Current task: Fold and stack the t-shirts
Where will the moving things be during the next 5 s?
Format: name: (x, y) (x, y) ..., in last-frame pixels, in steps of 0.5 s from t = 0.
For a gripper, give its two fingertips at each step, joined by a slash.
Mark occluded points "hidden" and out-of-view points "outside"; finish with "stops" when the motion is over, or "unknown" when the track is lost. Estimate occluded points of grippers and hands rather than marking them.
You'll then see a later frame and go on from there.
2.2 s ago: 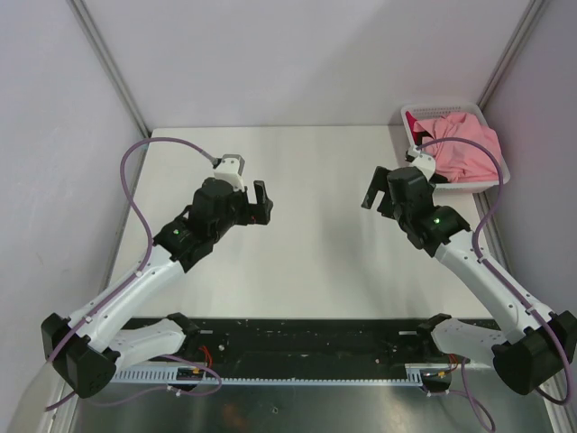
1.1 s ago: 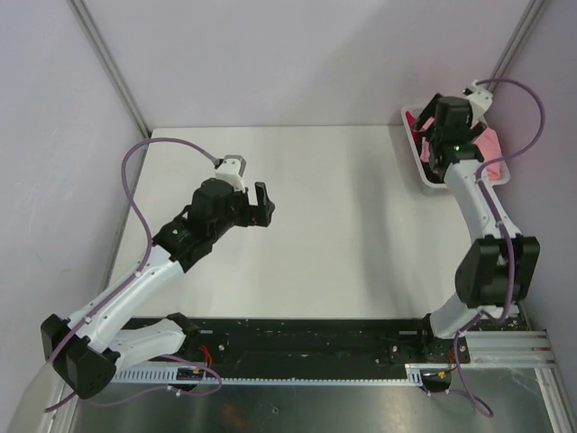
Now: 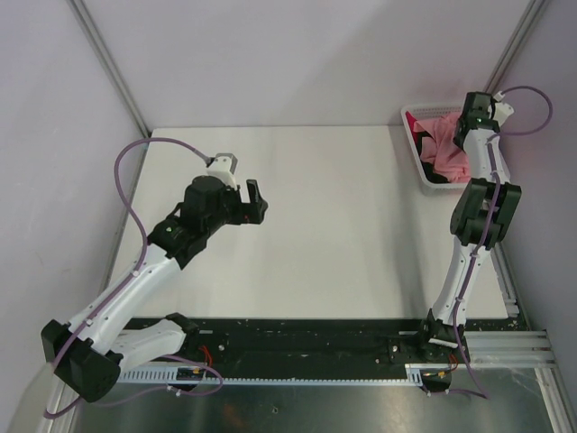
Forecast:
pink t-shirt: (456, 148) (454, 145) (451, 124) (363, 158) (315, 201) (308, 213) (308, 213) (308, 213) (308, 214) (311, 214) (318, 212)
robot's left gripper: (235, 202)/(265, 203) (232, 202)/(262, 202) (232, 203)/(262, 203) (232, 203)/(262, 203) (235, 205)/(265, 205) (242, 233)/(270, 230) (243, 248)/(270, 243) (247, 249)/(274, 244) (249, 251)/(276, 247) (268, 250)/(293, 245) (286, 252)/(298, 250)
robot's right gripper: (470, 150)/(470, 150) (480, 113)/(480, 113) (480, 39)/(480, 39) (389, 41)/(389, 41) (342, 141)/(372, 145) (313, 206)/(340, 206) (307, 210)/(331, 209) (306, 215)/(328, 214) (311, 209)/(313, 208) (356, 182)/(356, 182) (378, 186)/(378, 186)

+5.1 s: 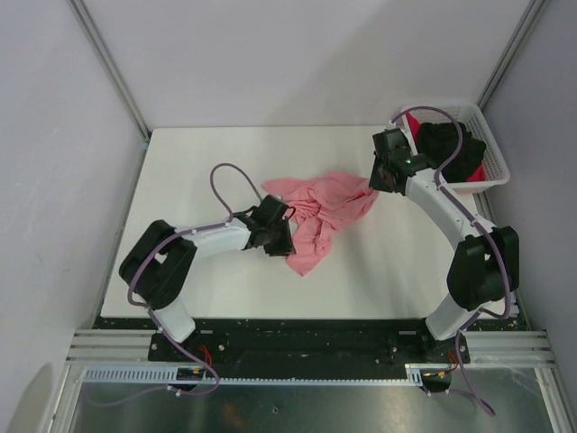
pink t-shirt: (319, 212) (303, 206) (299, 210) stops
robot's left gripper: (289, 252)/(294, 251) (237, 202)/(237, 202) (211, 219)/(211, 219) (210, 215)/(225, 206) (206, 257)/(217, 250) (214, 240)/(224, 233) (215, 220)/(215, 220) (207, 226)/(218, 219) (215, 253)/(226, 246) (221, 252)/(230, 247) (223, 244)/(223, 244)
robot's right gripper: (379, 186)/(379, 186) (384, 184)/(384, 184) (390, 218)/(391, 218) (365, 208)/(385, 213) (322, 232)/(338, 231) (317, 243)/(334, 241) (333, 242)/(333, 242) (343, 240)/(343, 240) stops

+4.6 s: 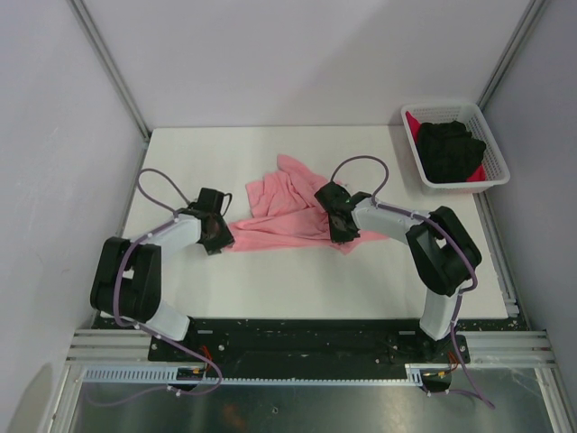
pink t-shirt: (299, 211) (298, 213) (295, 214) (292, 216) (289, 217) (288, 218) (288, 223) (294, 240) stops
robot's left gripper: (221, 250)/(230, 245) (218, 242)/(218, 242) (197, 249)/(197, 249) (197, 249)/(197, 249) (196, 249)/(196, 249) (192, 249)/(192, 249) (184, 243)/(184, 243) (179, 240)/(179, 240) stops
robot's right gripper: (342, 241)/(342, 241) (335, 246)/(341, 245) (328, 242)/(344, 241) (324, 246)/(338, 245) (322, 243)/(332, 242) (338, 236)/(338, 236) (367, 257)/(367, 257) (381, 308)/(381, 308) (372, 287)/(389, 292) (345, 255)/(359, 254) (341, 262)/(353, 259)

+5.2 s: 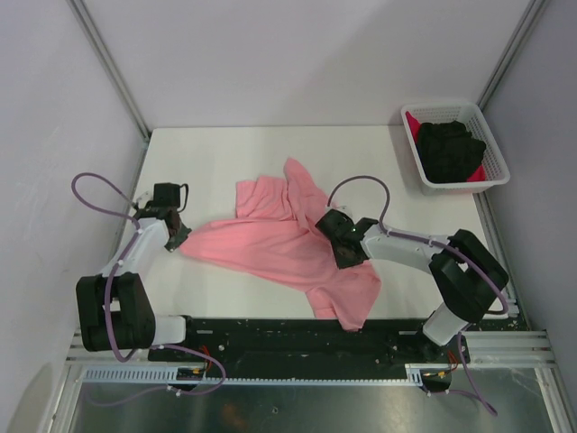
pink t-shirt: (292, 242) (300, 239) (304, 237) (304, 237) (304, 238) (308, 239) (309, 240) (307, 232) (300, 207) (293, 189) (290, 190)
robot's left gripper: (177, 244)/(177, 244) (177, 243)/(177, 243) (180, 247)/(180, 247) (181, 247)/(181, 247) (182, 248)/(182, 248) (181, 253)/(187, 247) (193, 270)/(203, 262) (201, 278)/(211, 270) (203, 255)/(203, 255) (148, 158)/(148, 158) (124, 130)/(124, 130)
robot's right gripper: (346, 263)/(350, 262) (391, 234)/(391, 234) (389, 230)/(403, 236) (381, 264)/(393, 270) (379, 267)/(390, 272) (403, 261)/(403, 261) (401, 264)/(401, 264) (399, 263)/(399, 263) (394, 252)/(394, 252) (432, 159)/(432, 159) (452, 126)/(452, 126)

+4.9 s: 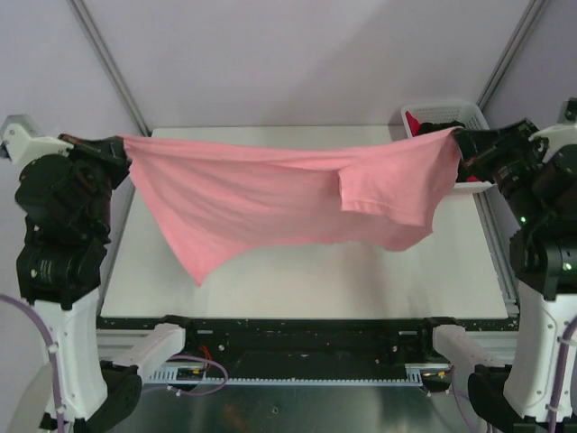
pink t-shirt: (290, 193) (289, 166) (290, 93) (290, 157) (290, 185) (289, 186) (289, 186) (289, 187) (289, 190) stops
robot's left gripper: (119, 135)/(119, 135) (162, 76)/(162, 76) (138, 79)/(138, 79) (179, 213)/(179, 213) (183, 227)/(183, 227) (185, 231)/(185, 231) (185, 231)/(185, 231) (185, 234)/(185, 234) (180, 242)/(187, 234) (181, 250)/(188, 242) (185, 256)/(190, 249)
robot's right gripper: (456, 129)/(456, 129) (416, 88)/(416, 88) (419, 75)/(419, 75) (379, 194)/(379, 194) (379, 213)/(384, 216) (364, 240)/(375, 245) (363, 258)/(373, 261) (367, 261)/(367, 261) (372, 263)/(372, 263) (374, 269)/(374, 269) (375, 268)/(375, 268)

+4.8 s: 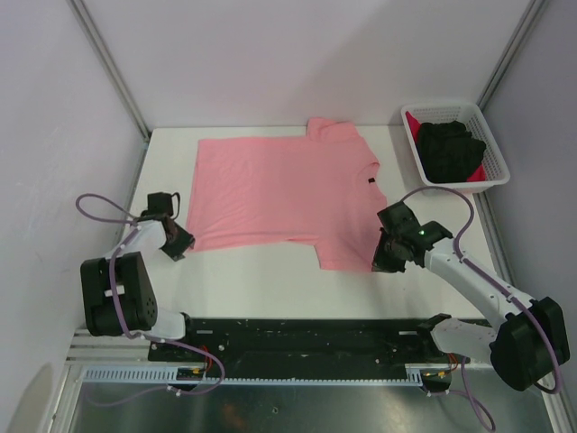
robot's left gripper: (183, 255)/(190, 248) (187, 250)/(187, 250) (183, 246)/(183, 246) (192, 218)/(192, 218) (193, 217)/(193, 217) (192, 214)/(192, 214) (192, 210)/(192, 210) (191, 207)/(191, 207) (191, 206)/(191, 206) (186, 208)/(198, 196) (206, 220)/(215, 211)
robot's right gripper: (374, 269)/(374, 269) (381, 268)/(381, 268) (389, 273)/(389, 273) (371, 226)/(371, 226) (371, 199)/(371, 199) (380, 198)/(380, 198) (384, 196)/(384, 196) (383, 186)/(383, 186) (380, 185)/(380, 185) (374, 181)/(384, 185) (356, 202)/(365, 204)

